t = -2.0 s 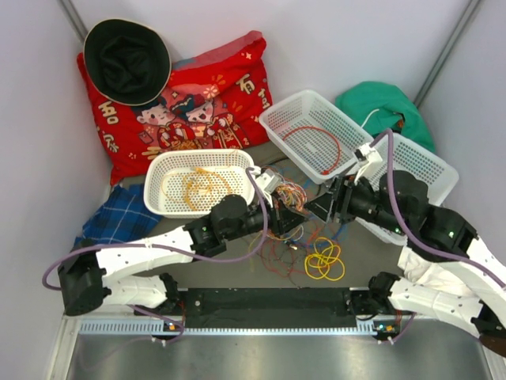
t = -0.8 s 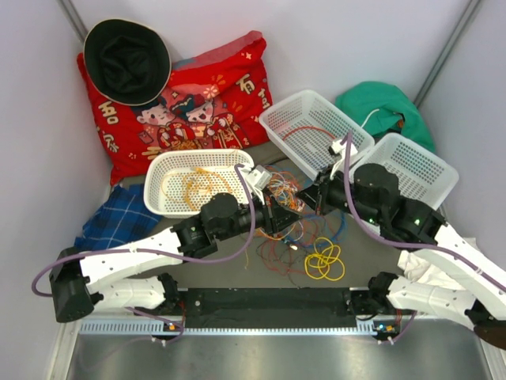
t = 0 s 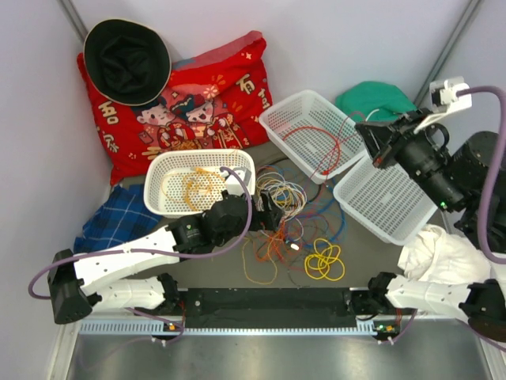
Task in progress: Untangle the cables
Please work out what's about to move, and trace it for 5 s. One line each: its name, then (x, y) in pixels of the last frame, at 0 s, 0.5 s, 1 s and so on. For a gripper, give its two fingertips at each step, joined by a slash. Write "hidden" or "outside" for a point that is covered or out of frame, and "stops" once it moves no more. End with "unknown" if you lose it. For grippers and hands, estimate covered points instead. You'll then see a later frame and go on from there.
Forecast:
thin red cable: (328, 162) (331, 148) (331, 137) (331, 132) (325, 135) (319, 125) (313, 105) (309, 90) (307, 107) (303, 128) (297, 130)
robot's left gripper: (256, 210)/(282, 211) (240, 217)/(267, 215) (243, 209)/(266, 209) (284, 204)/(300, 219) (306, 212)/(306, 212) (297, 124)/(297, 124) (300, 86)/(300, 86) (291, 60)/(291, 60) (297, 93)/(299, 92) (287, 97)/(306, 90) (269, 153)/(294, 150)
robot's right gripper: (357, 122)/(357, 122) (384, 57)/(384, 57) (393, 55)/(393, 55) (372, 73)/(372, 73) (366, 86)/(366, 86) (362, 97)/(362, 97) (346, 86)/(346, 86) (333, 67)/(333, 67) (322, 89)/(324, 89) (307, 87)/(322, 91) (295, 157)/(310, 157)

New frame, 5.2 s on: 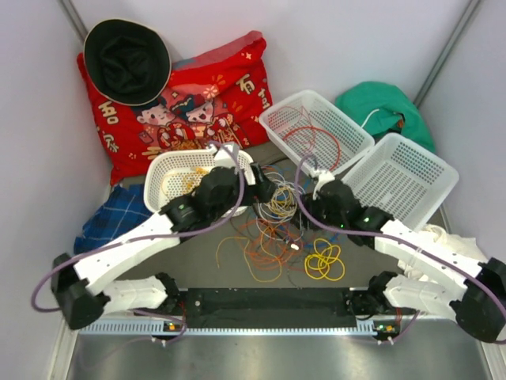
orange cable: (267, 245) (267, 245) (271, 241) (293, 210) (294, 212) (308, 214) (308, 217) (306, 221) (293, 216) (294, 196) (294, 188)
thin orange-red cable: (273, 249) (273, 249) (276, 247) (299, 221) (297, 228) (303, 234) (303, 236) (303, 238) (303, 244) (312, 240) (315, 239)
robot's left gripper: (249, 187)/(275, 184) (235, 221)/(259, 216) (232, 223)/(257, 217) (226, 204)/(251, 201) (226, 187)/(249, 189) (233, 172)/(257, 176) (285, 199)/(302, 211) (307, 213)/(315, 224) (305, 207)/(305, 207) (297, 175)/(297, 175) (301, 172)/(301, 172)
robot's right gripper: (292, 219)/(305, 216) (290, 242)/(303, 239) (298, 237)/(298, 237) (315, 175)/(315, 175) (325, 174)/(325, 174) (328, 184)/(328, 184) (325, 188)/(325, 188) (322, 191)/(322, 191) (320, 193)/(333, 187) (304, 210)/(314, 203) (284, 234)/(291, 221)

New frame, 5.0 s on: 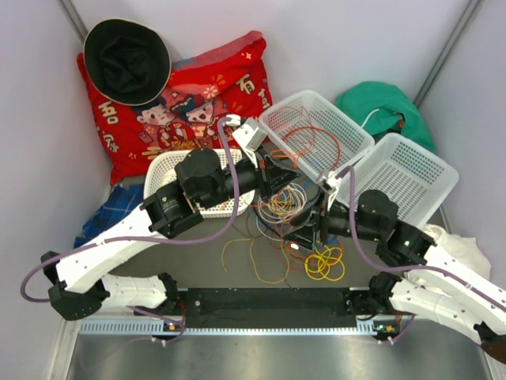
orange cable: (294, 188) (294, 188) (282, 165) (322, 170) (348, 128) (347, 120) (325, 119) (313, 131) (311, 138) stops
robot's left gripper: (301, 171)/(301, 171) (299, 171)/(299, 171) (261, 171)/(284, 186) (249, 196)/(273, 205) (243, 215)/(267, 220) (245, 224)/(268, 227) (244, 235)/(266, 237) (248, 233)/(271, 236) (257, 233)/(278, 234) stops
robot's right gripper: (283, 235)/(289, 222) (266, 232)/(268, 227) (295, 183)/(295, 183) (323, 118)/(323, 118) (353, 60)/(353, 60) (348, 58)/(348, 58) (334, 66)/(334, 66) (312, 104)/(333, 109) (308, 203)/(327, 202) (308, 217)/(323, 215) (305, 216)/(321, 213)

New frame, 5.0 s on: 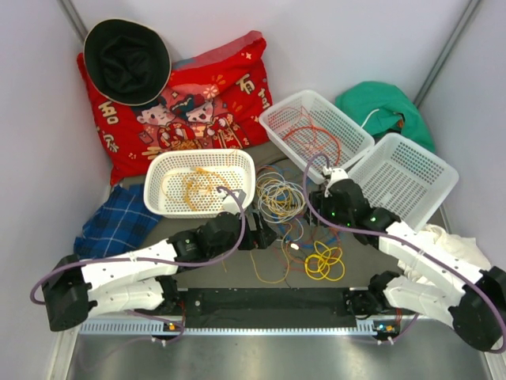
thin orange-red cable: (321, 232) (323, 236) (320, 201) (319, 152) (316, 155) (323, 133) (319, 107) (310, 135) (311, 140) stops
robot's left gripper: (257, 235)/(278, 235) (258, 234)/(278, 233) (253, 225)/(274, 226) (261, 196)/(280, 207) (277, 181)/(299, 197) (248, 199)/(272, 206) (221, 219)/(242, 219) (221, 220)/(244, 220) (232, 198)/(260, 201) (268, 224)/(293, 230) (289, 228)/(294, 230)
robot's right gripper: (305, 215)/(321, 212) (315, 225)/(316, 225) (310, 178)/(310, 178) (318, 146)/(318, 146) (307, 158)/(307, 158) (334, 102)/(334, 102) (325, 76)/(325, 76) (290, 105)/(315, 107) (305, 182)/(327, 179) (313, 210)/(333, 208) (315, 215)/(336, 212)

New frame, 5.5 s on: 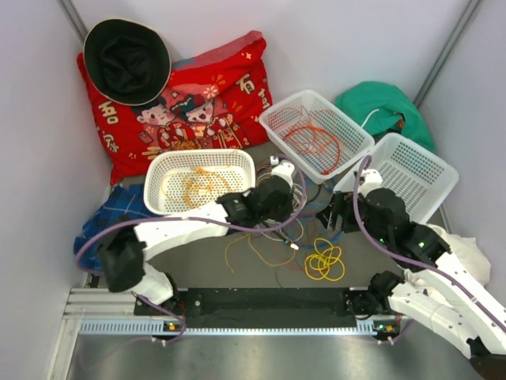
thin yellow cable: (262, 245) (284, 198) (281, 192) (281, 192) (289, 193) (308, 192) (299, 170) (243, 129) (218, 164) (210, 179) (208, 180)
robot's left gripper: (292, 209)/(292, 209) (289, 161)/(289, 161) (290, 162)/(290, 162) (293, 164)/(293, 164) (292, 166)/(292, 166) (246, 169)/(276, 175) (237, 185)/(263, 191) (188, 218)/(211, 204) (178, 226)/(198, 213) (181, 223)/(202, 212) (185, 220)/(207, 210)
robot's right gripper: (318, 213)/(338, 211) (319, 207)/(335, 199) (310, 204)/(323, 193) (291, 215)/(300, 201) (293, 209)/(293, 209) (330, 174)/(330, 174) (308, 160)/(308, 160) (250, 114)/(250, 114) (211, 135)/(211, 135) (205, 175)/(205, 175) (213, 166)/(229, 157)

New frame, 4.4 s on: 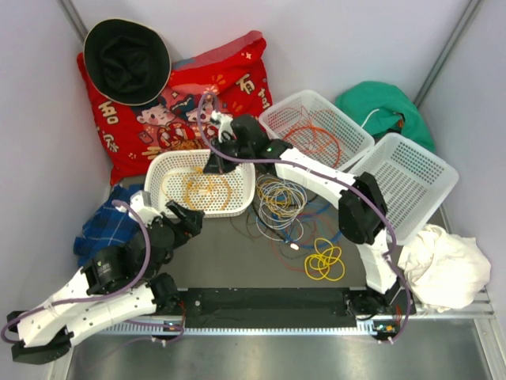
thin dark red cable: (299, 241) (299, 241) (299, 241) (299, 241) (299, 241) (299, 241) (298, 233) (302, 212) (303, 213) (303, 214) (303, 222)
robot's left gripper: (181, 223)/(202, 212) (185, 221)/(207, 210) (213, 216)/(239, 211) (232, 219)/(258, 216) (236, 223)/(261, 220) (239, 225)/(264, 221) (236, 222)/(262, 219) (234, 195)/(257, 196) (291, 196)/(308, 206) (316, 199)/(327, 212) (329, 207)/(329, 207)
robot's right gripper: (204, 172)/(204, 172) (211, 170)/(227, 161) (271, 196)/(289, 188) (293, 210)/(312, 207) (304, 217)/(323, 218) (308, 221)/(309, 221) (306, 185)/(306, 185) (319, 164)/(319, 164) (314, 174)/(314, 174) stops

